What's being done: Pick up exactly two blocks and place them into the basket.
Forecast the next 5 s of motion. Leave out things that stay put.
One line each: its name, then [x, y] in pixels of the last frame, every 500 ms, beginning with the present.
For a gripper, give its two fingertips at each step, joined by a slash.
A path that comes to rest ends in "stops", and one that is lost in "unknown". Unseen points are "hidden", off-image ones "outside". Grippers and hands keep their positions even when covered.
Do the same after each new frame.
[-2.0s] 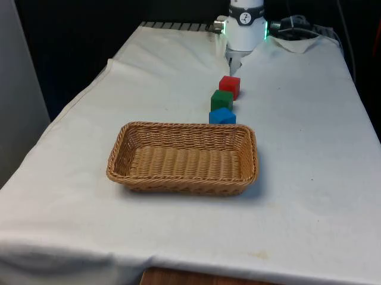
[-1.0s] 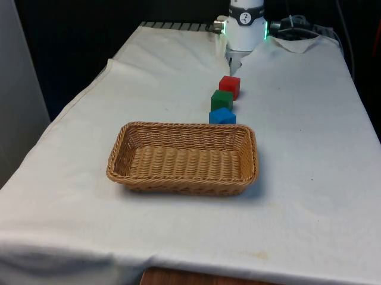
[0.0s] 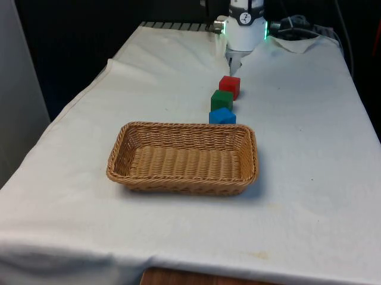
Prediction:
green cube: [222, 102] [222, 102] [222, 102] [222, 102] [222, 102] [222, 102] [222, 102] [220, 102] [216, 102] [217, 99] [219, 87]
black two-finger gripper: [208, 16]/[249, 14] [206, 36]/[245, 35] [203, 55]/[241, 57] [196, 71]/[232, 75] [199, 84]/[234, 88] [200, 92]/[235, 96] [200, 96]/[234, 101] [202, 99]/[231, 104] [206, 102]/[227, 105] [207, 99]/[227, 103] [208, 87]/[230, 88]

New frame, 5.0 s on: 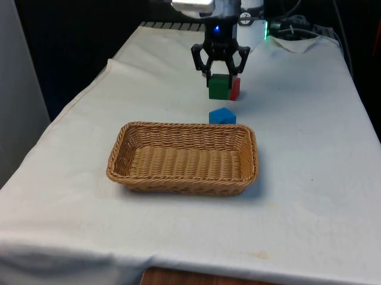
green cube: [219, 87] [218, 81] [216, 83] [215, 99] [213, 125] [209, 143] [204, 148] [200, 152] stops
black two-finger gripper: [208, 87]/[230, 88] [206, 81]/[230, 83] [203, 83]/[229, 85] [201, 99]/[228, 102] [199, 125]/[226, 129] [195, 140]/[226, 144] [189, 137]/[228, 142] [185, 131]/[230, 136] [190, 113]/[235, 118] [196, 96]/[240, 99] [200, 88]/[242, 90]

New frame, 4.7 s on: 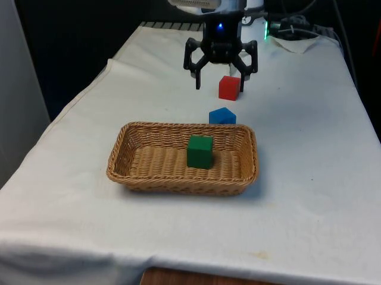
red cube: [229, 88] [229, 88] [229, 88] [229, 88] [229, 88] [229, 88] [229, 88] [229, 88] [228, 88] [226, 86] [227, 80]
black two-finger gripper: [198, 89]/[242, 91] [202, 87]/[243, 90] [205, 88]/[243, 90] [207, 89]/[243, 92] [209, 91]/[243, 94] [207, 88]/[241, 92] [206, 85]/[239, 89] [208, 83]/[239, 87] [212, 87]/[238, 90] [216, 88]/[236, 90] [216, 83]/[238, 85]

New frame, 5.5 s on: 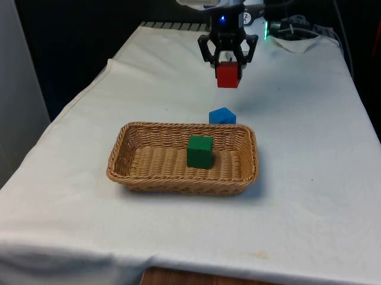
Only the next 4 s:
red cube: [228, 75] [225, 78] [218, 85] [202, 100] [183, 113] [163, 123] [155, 139] [152, 147] [151, 148]
black two-finger gripper: [217, 78]/[240, 79] [213, 81]/[238, 83] [206, 89]/[231, 91] [189, 104]/[216, 106] [170, 116]/[196, 119] [150, 126]/[177, 129] [141, 141]/[168, 144] [135, 144]/[171, 148] [140, 136]/[184, 139]

